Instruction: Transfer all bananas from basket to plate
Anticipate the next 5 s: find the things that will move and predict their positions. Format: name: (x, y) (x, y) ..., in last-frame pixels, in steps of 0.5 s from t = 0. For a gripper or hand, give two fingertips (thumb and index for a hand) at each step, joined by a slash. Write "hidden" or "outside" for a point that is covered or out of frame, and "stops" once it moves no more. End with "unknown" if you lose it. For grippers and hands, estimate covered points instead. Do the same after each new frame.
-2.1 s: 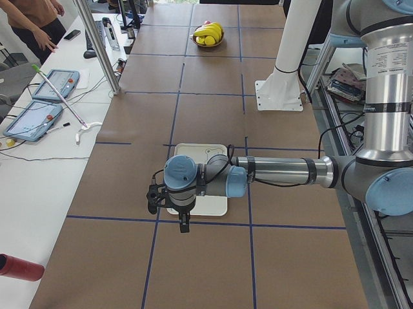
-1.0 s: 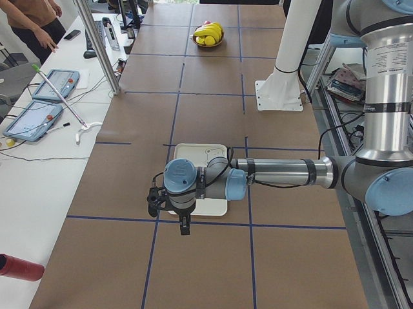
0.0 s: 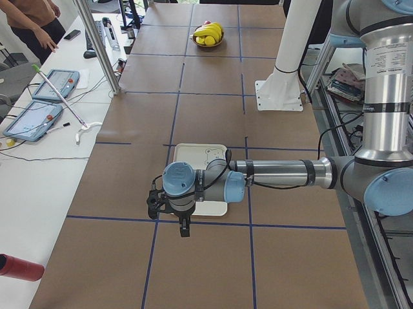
hand on the left: (52, 41)/(58, 48) (52, 41)/(58, 48) (52, 41)/(58, 48) (52, 41)/(58, 48) (52, 41)/(58, 48) (52, 41)/(58, 48) (52, 41)/(58, 48) (59, 37)/(65, 44) (68, 34)/(73, 38) (68, 33)/(72, 37) outside
hand on the right: (56, 12)/(58, 17) (56, 12)/(58, 17) (56, 12)/(58, 17) (56, 12)/(58, 17) (56, 12)/(58, 17) (56, 12)/(58, 17) (55, 12)/(58, 17) (53, 11)/(55, 15) stops
robot's right gripper: (205, 2)/outside (203, 7)/(201, 3) (199, 14)/(198, 9) (200, 23)/(199, 17) (204, 28)/(203, 19) (208, 32)/(207, 23) (210, 34)/(209, 26) (211, 35)/(210, 27) stops

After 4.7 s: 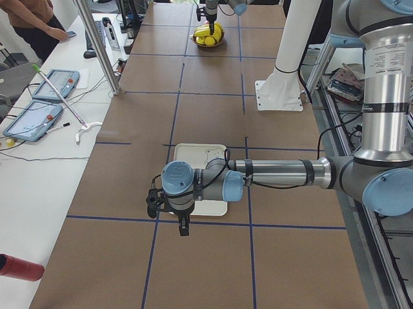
yellow banana: (208, 33) (209, 30) (212, 24) (210, 39) (208, 53) (208, 60) (209, 64) stops
robot's left gripper: (186, 229)/(185, 205) (185, 228)/(185, 204) (184, 224)/(184, 200) (176, 214)/(179, 190) (165, 178)/(168, 156) (161, 130)/(161, 110) (176, 93)/(173, 75) (186, 70)/(184, 52) (198, 67)/(196, 50) (204, 69)/(202, 53) (205, 67)/(203, 54)
robot's right gripper: (211, 35)/(211, 30) (211, 31)/(211, 26) (215, 23)/(214, 19) (212, 35)/(210, 32) (212, 53)/(210, 50) (214, 63)/(213, 60) stops

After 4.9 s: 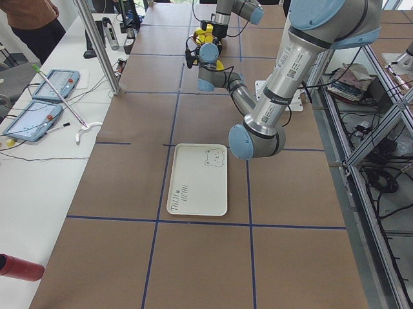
yellow banana: (210, 63) (210, 64) (205, 70) (200, 78) (196, 95) (197, 129) (198, 159) (198, 179) (197, 187) (196, 195) (196, 196)
robot's left gripper: (205, 68)/(203, 53) (205, 64)/(204, 56) (204, 64)/(204, 57) (197, 72)/(196, 65) (184, 96)/(181, 90) (187, 134)/(185, 127) (194, 169)/(192, 163) (192, 184)/(190, 177) (192, 194)/(190, 187) (193, 196)/(191, 187) (193, 196)/(189, 180)
robot's right gripper: (215, 62)/(213, 60) (215, 62)/(213, 60) (216, 61)/(214, 57) (220, 56)/(216, 52) (219, 53)/(216, 50) (215, 53)/(213, 48) (213, 52)/(211, 47) (212, 52)/(211, 47) (212, 52)/(211, 48) (212, 52)/(211, 47) (209, 46)/(208, 40)

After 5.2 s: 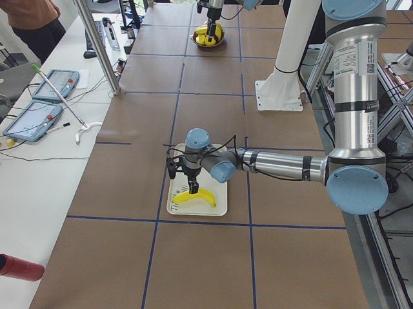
robot's left gripper: (191, 192)/(187, 175) (187, 176)/(184, 158) (186, 161)/(184, 143) (185, 154)/(183, 136) stops
robot's right gripper: (210, 42)/(208, 35) (213, 32)/(212, 25) (213, 32)/(214, 23) (213, 35)/(214, 25) (212, 35)/(212, 24) (212, 34)/(213, 24) (212, 34)/(213, 23) (212, 34)/(213, 24) (212, 33)/(212, 27) (212, 32)/(212, 26) (210, 27)/(210, 23)

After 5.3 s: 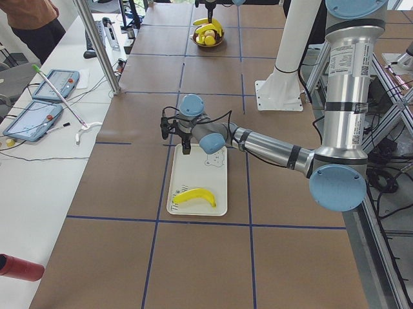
yellow banana: (208, 23) (207, 33) (206, 43) (209, 48) (211, 54) (214, 60) (215, 60) (216, 61) (216, 61) (214, 64) (207, 81)
robot's left gripper: (184, 152)/(183, 134) (182, 146)/(181, 129) (184, 115)/(183, 98) (190, 84)/(187, 68) (202, 73)/(198, 56) (205, 68)/(201, 52) (208, 68)/(204, 52) (209, 66)/(206, 57) (208, 65)/(207, 60) (204, 69)/(202, 64) (198, 87)/(196, 83)
robot's right gripper: (210, 23)/(210, 18) (206, 31)/(206, 28) (210, 44)/(208, 41) (215, 54)/(214, 51) (217, 58)/(215, 55) (217, 58)/(215, 56) (218, 59)/(217, 56) (219, 59)/(217, 56) (219, 58)/(217, 56) (222, 52)/(217, 47) (222, 44)/(218, 39)

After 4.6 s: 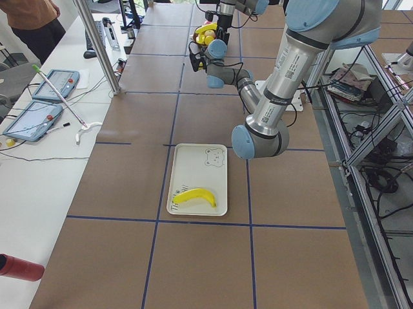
yellow banana: (214, 65) (206, 86) (200, 116) (196, 141) (196, 159) (195, 174) (194, 182) stops
robot's left gripper: (202, 72)/(201, 67) (198, 92)/(196, 87) (193, 120)/(192, 115) (187, 151)/(185, 146) (187, 170)/(185, 165) (188, 181)/(186, 176) (187, 185)/(184, 176) (185, 181)/(181, 166) (183, 161)/(179, 145) (184, 148)/(180, 132) (187, 139)/(183, 124)
robot's right gripper: (222, 50)/(217, 45) (222, 43)/(218, 38) (216, 41)/(213, 35) (214, 39)/(212, 33) (213, 40)/(211, 33) (213, 41)/(211, 34) (213, 41)/(211, 34) (212, 40)/(211, 33) (211, 36)/(209, 28) (208, 21)/(205, 14) (208, 24)/(206, 17)

